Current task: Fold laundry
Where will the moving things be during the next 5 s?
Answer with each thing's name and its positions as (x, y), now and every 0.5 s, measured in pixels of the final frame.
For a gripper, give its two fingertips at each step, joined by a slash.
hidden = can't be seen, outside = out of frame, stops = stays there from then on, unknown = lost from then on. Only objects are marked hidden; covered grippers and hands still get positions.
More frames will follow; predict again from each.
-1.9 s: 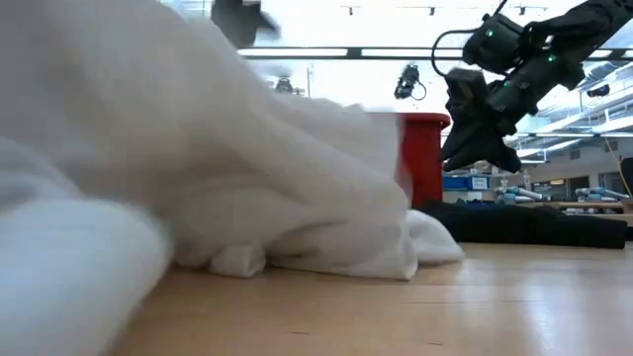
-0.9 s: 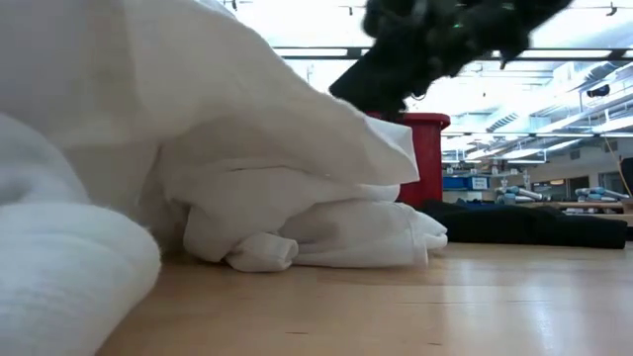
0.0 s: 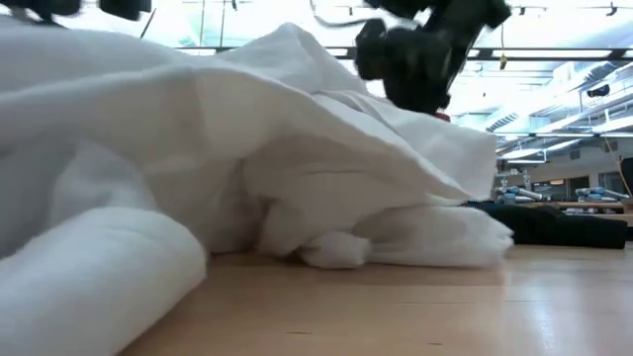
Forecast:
white shirt: (213, 178) (278, 184) (302, 189) (302, 172) (302, 129) (302, 168) (273, 189) (264, 193) (261, 193) (258, 193) (253, 193)
robot's left gripper: outside outside (94, 133)/(64, 67) (58, 157)/(52, 150) outside outside outside outside outside outside outside
robot's right gripper: (376, 161)/(377, 162) (467, 70)/(467, 70) (483, 97)/(483, 97) (475, 120)/(475, 120) outside outside outside outside (590, 173)/(575, 202) (530, 202)/(580, 256) (554, 243)/(606, 285)

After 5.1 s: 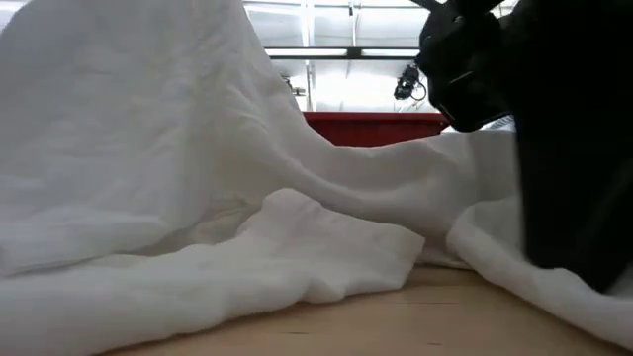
white shirt: (252, 193) (257, 193) (257, 193) (257, 196) (302, 148) (316, 173) (325, 202) (334, 233) (332, 248) stops
robot's left gripper: outside outside outside outside outside outside outside (153, 117)/(160, 116) (106, 89)/(106, 73) outside outside
robot's right gripper: (558, 269)/(600, 301) outside outside outside outside outside (534, 18)/(534, 18) (519, 132)/(523, 130) (500, 113)/(513, 114) (489, 39)/(487, 68) outside

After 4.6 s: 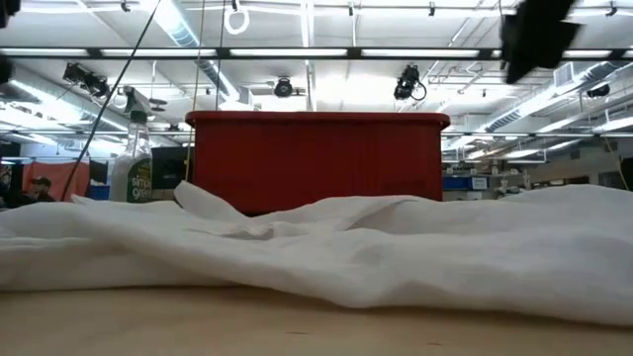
white shirt: (331, 250) (331, 250) (329, 252) (320, 263) (316, 272) (316, 272) (316, 272) (316, 272) (316, 272) (315, 270) (314, 266)
robot's left gripper: outside outside outside outside outside outside (50, 183)/outside (76, 216)/(39, 222) (115, 182)/(115, 182) (56, 189)/(10, 189) (43, 224)/outside
robot's right gripper: (512, 48)/(505, 81) outside outside outside outside outside (389, 127)/(396, 148) (390, 127)/(397, 148) (307, 117)/(317, 139) (277, 245)/(283, 242) (280, 247)/(280, 247)

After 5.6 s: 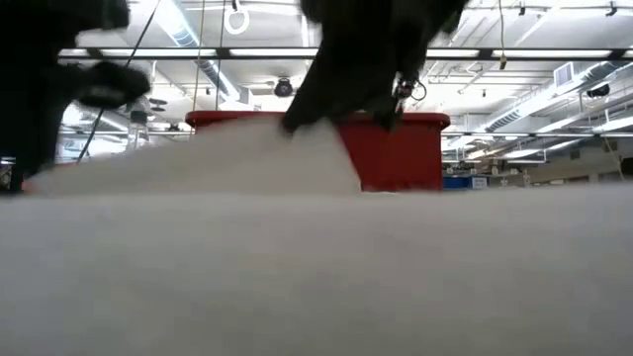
white shirt: (312, 262) (314, 267) (316, 271) (316, 272) (316, 272) (316, 272) (316, 277) (316, 267) (316, 218) (316, 172) (310, 194)
robot's left gripper: (47, 184)/(46, 184) (245, 111)/(245, 111) (232, 115)/(234, 117) (103, 44)/(87, 19) outside outside outside outside outside outside (184, 94)/(183, 94)
robot's right gripper: (286, 136)/(286, 137) (321, 128)/(321, 129) (333, 142)/(348, 147) (367, 131)/(379, 145) outside outside outside outside outside outside outside

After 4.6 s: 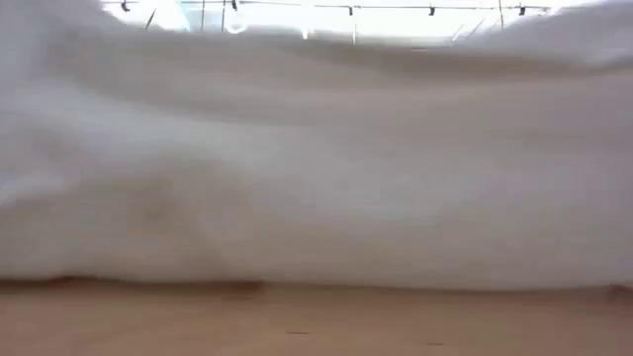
white shirt: (316, 163) (308, 202) (316, 234) (316, 235) (319, 235) (324, 230) (329, 221) (328, 229) (326, 237) (326, 239) (341, 220)
robot's left gripper: outside (194, 110)/(193, 110) (164, 120)/(158, 114) (105, 212)/(94, 206) (60, 245)/(46, 244) outside outside outside outside outside outside
robot's right gripper: outside outside (592, 153)/(607, 160) (593, 212)/(592, 228) (584, 271)/(582, 266) outside outside outside outside outside outside

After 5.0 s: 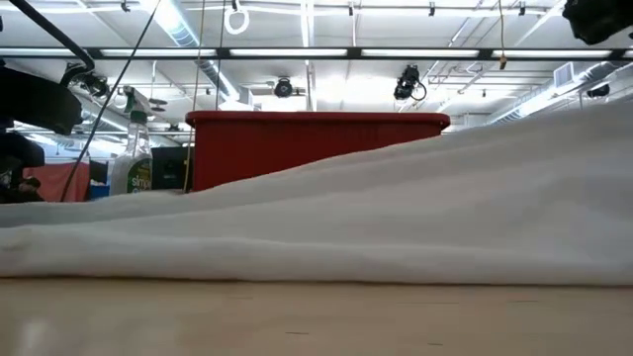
white shirt: (341, 220) (325, 234) (318, 241) (316, 248) (316, 260) (316, 264) (316, 264) (314, 261) (312, 259) (302, 249) (302, 251)
robot's left gripper: outside outside outside outside outside (91, 177)/(89, 166) (61, 224)/(53, 212) (54, 220)/(54, 219) (87, 175)/(87, 175) (70, 110)/(70, 110) outside
robot's right gripper: outside (600, 159)/(601, 159) (591, 151)/(605, 162) outside (625, 105)/outside (304, 97)/(314, 117) (222, 168)/(236, 184) (182, 200)/(196, 219) (183, 192)/(185, 194) (174, 110)/(175, 112) (118, 122)/(126, 134)

